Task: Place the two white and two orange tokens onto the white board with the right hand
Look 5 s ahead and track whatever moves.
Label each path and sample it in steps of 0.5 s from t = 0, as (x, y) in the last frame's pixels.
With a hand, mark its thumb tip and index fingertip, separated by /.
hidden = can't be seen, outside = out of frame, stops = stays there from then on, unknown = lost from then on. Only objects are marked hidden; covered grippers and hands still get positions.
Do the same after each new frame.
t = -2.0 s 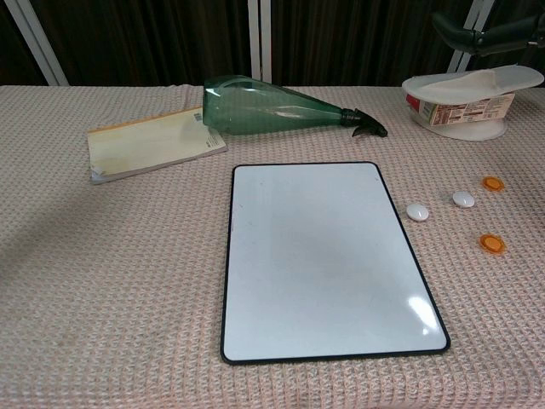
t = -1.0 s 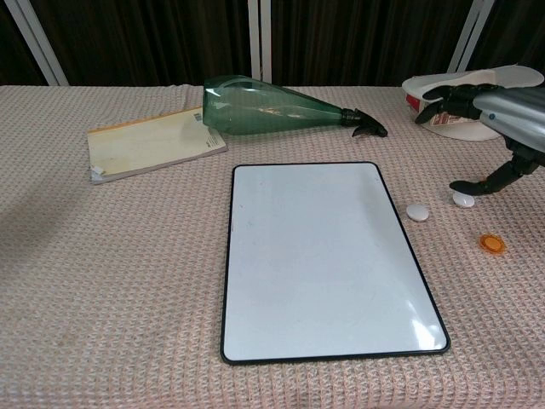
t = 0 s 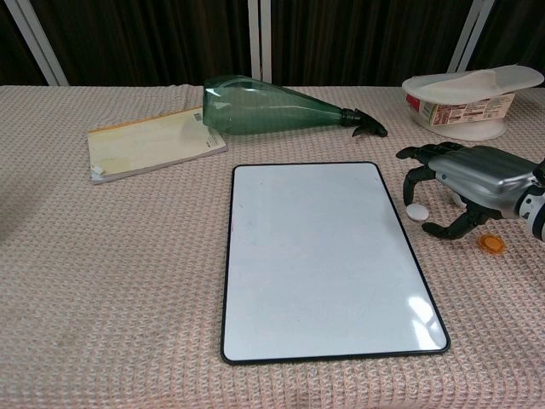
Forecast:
white round token: (417, 212) (401, 203) (327, 204) (305, 215) stops
white round token: (463, 199) hidden hidden hidden (463, 199) (463, 199) (463, 199) (465, 200) (438, 188) (346, 204) (331, 214)
right robot hand: (425, 226)/(408, 203) (406, 215)/(393, 194) (336, 216)/(311, 184) (359, 213)/(321, 160) (438, 200)/(404, 150) (473, 215)/(452, 185) (467, 210)/(453, 192) (468, 211)/(455, 193) (442, 199)/(427, 181) (352, 215)/(334, 197) (336, 225)/(321, 209)

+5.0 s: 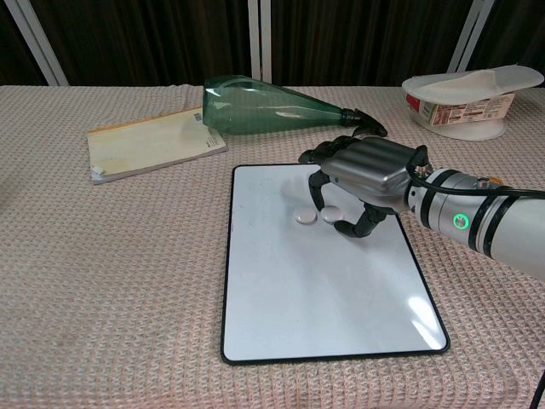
orange round token: hidden hidden hidden hidden hidden hidden (492, 244) (492, 244) (493, 244) (494, 246) (416, 225)
right robot hand: (336, 225)/(321, 209) (331, 223)/(315, 207) (329, 223)/(313, 207) (330, 223)/(313, 207) (330, 225)/(309, 205) (330, 227)/(305, 204) (414, 187)/(369, 124) (528, 248)/(485, 202) (511, 258)/(484, 226) (502, 258)/(484, 234) (425, 236)/(406, 214)

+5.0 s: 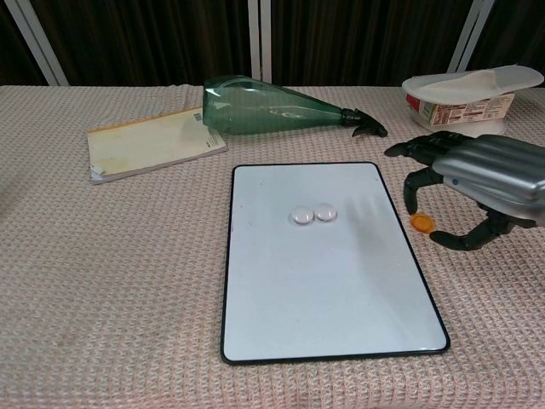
orange round token: (422, 223) (324, 242) (309, 248) stops
orange round token: hidden (492, 183) (492, 183) (492, 183) (492, 183) (492, 183) (493, 184) (485, 182) (438, 188) (373, 238) (348, 245)
right robot hand: (432, 235)/(412, 212) (335, 254)/(314, 233) (326, 254)/(277, 205) (407, 191)/(368, 138) (488, 197)/(462, 158) (490, 196)/(475, 171) (493, 196)/(482, 176) (486, 193)/(476, 174) (442, 201)/(427, 180) (380, 251)/(361, 230) (356, 258)/(336, 238)

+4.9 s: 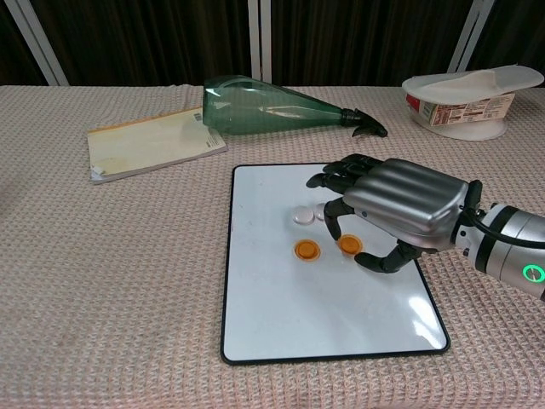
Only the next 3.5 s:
orange round token: (349, 245) (344, 248) (337, 248) (332, 249) stops
right robot hand: (357, 257)/(337, 238) (351, 260)/(331, 242) (345, 259)/(324, 243) (340, 260)/(319, 243) (340, 261)/(320, 244) (339, 260)/(318, 243) (341, 264)/(304, 232) (370, 235)/(317, 173)

